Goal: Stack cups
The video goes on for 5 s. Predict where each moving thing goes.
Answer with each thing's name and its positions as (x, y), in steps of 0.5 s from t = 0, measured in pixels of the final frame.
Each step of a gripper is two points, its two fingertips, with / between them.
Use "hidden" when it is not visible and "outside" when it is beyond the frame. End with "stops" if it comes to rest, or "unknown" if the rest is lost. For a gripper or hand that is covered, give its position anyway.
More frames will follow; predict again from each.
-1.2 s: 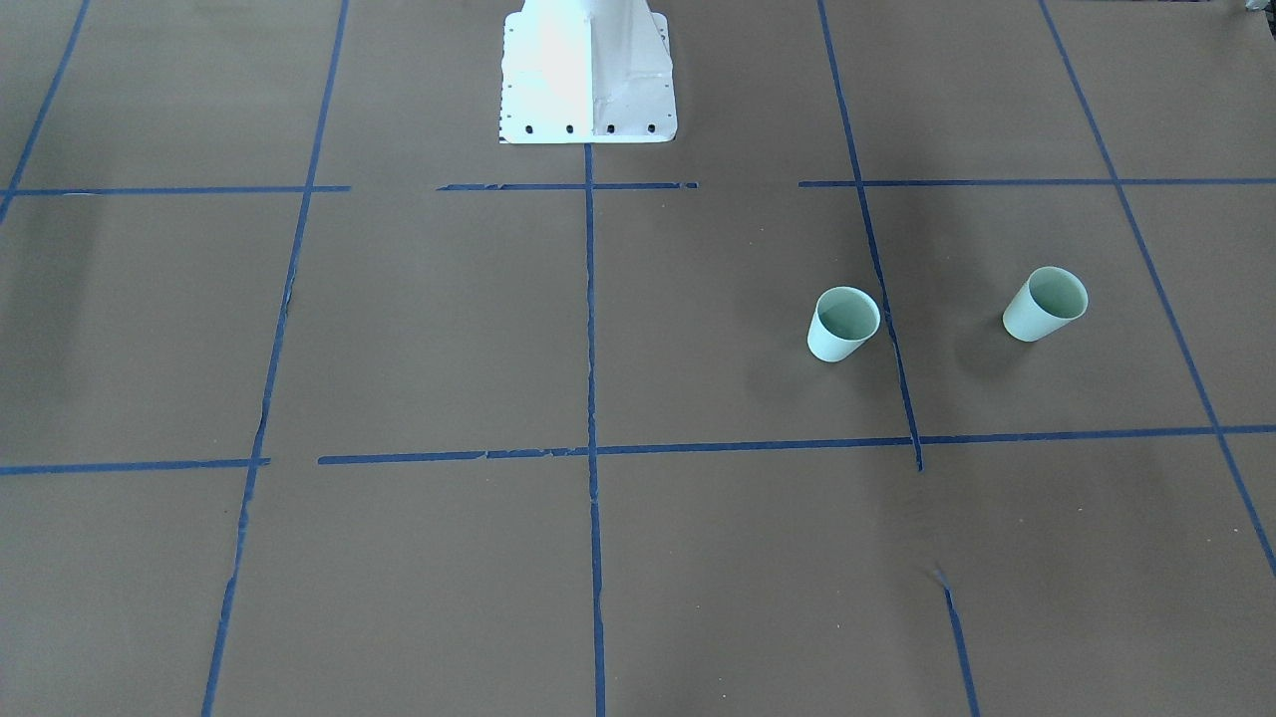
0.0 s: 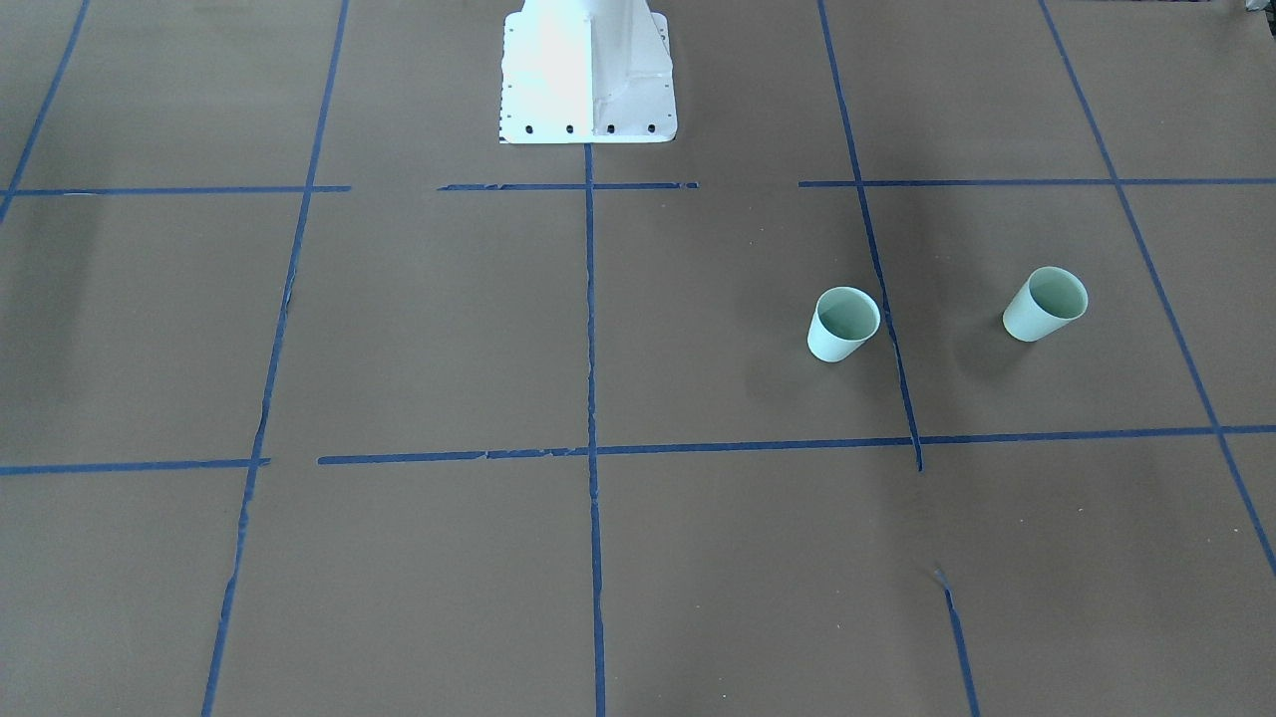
mint green cup: (1045, 303) (1045, 303) (1045, 303) (1043, 302) (1039, 298) (1034, 294) (1023, 279) (979, 281) (920, 293) (872, 303) (863, 307)
robot's left gripper: outside outside/(1235, 285) (1172, 296)/(1109, 304) (1137, 290)/(1081, 297) (1110, 294)/(1072, 298) (1065, 289)/(1063, 289) (1046, 259)/(1044, 259) (1003, 269)/(1002, 270) (911, 279)/(910, 281) (889, 278)/(887, 279) (879, 269)/(878, 270)

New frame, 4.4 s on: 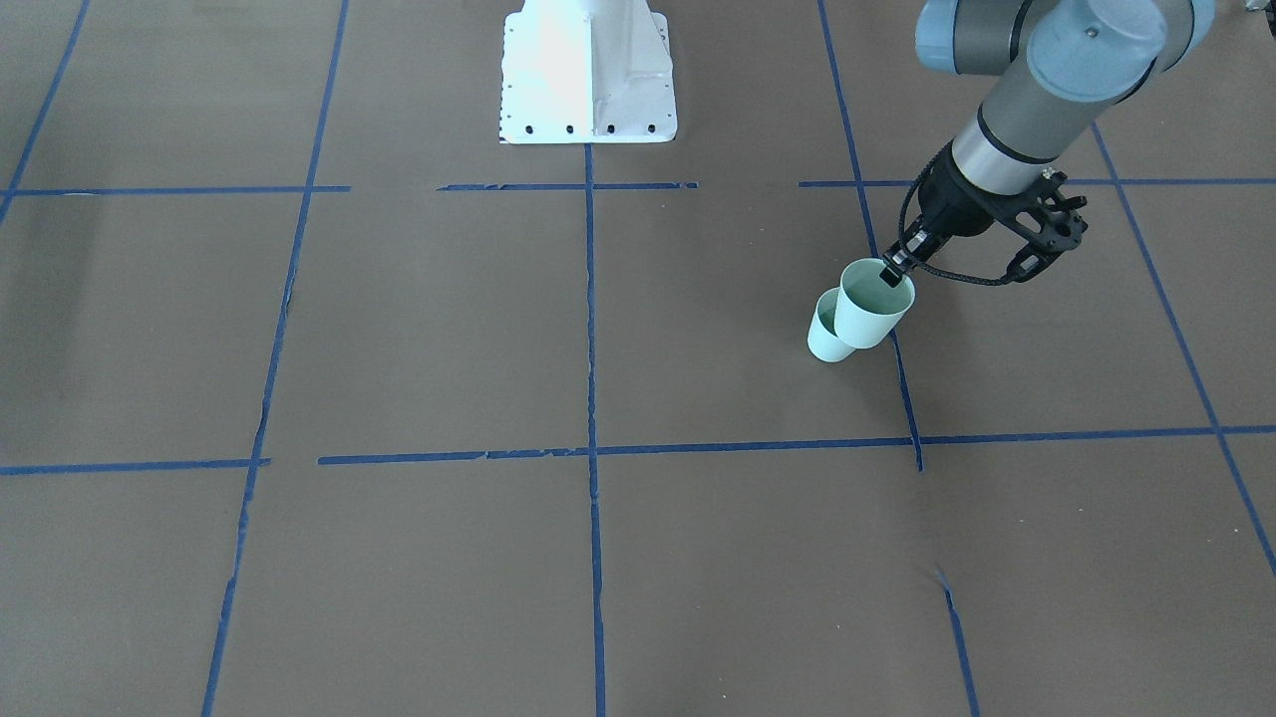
mint green cup: (873, 303) (865, 306) (856, 309) stops
robot's left gripper: (891, 279)/(889, 281) (880, 271)/(878, 272) (881, 268)/(879, 270) (892, 261)/(870, 279) (976, 263)/(923, 293) (1219, 271)/(1144, 282) outside outside outside outside outside

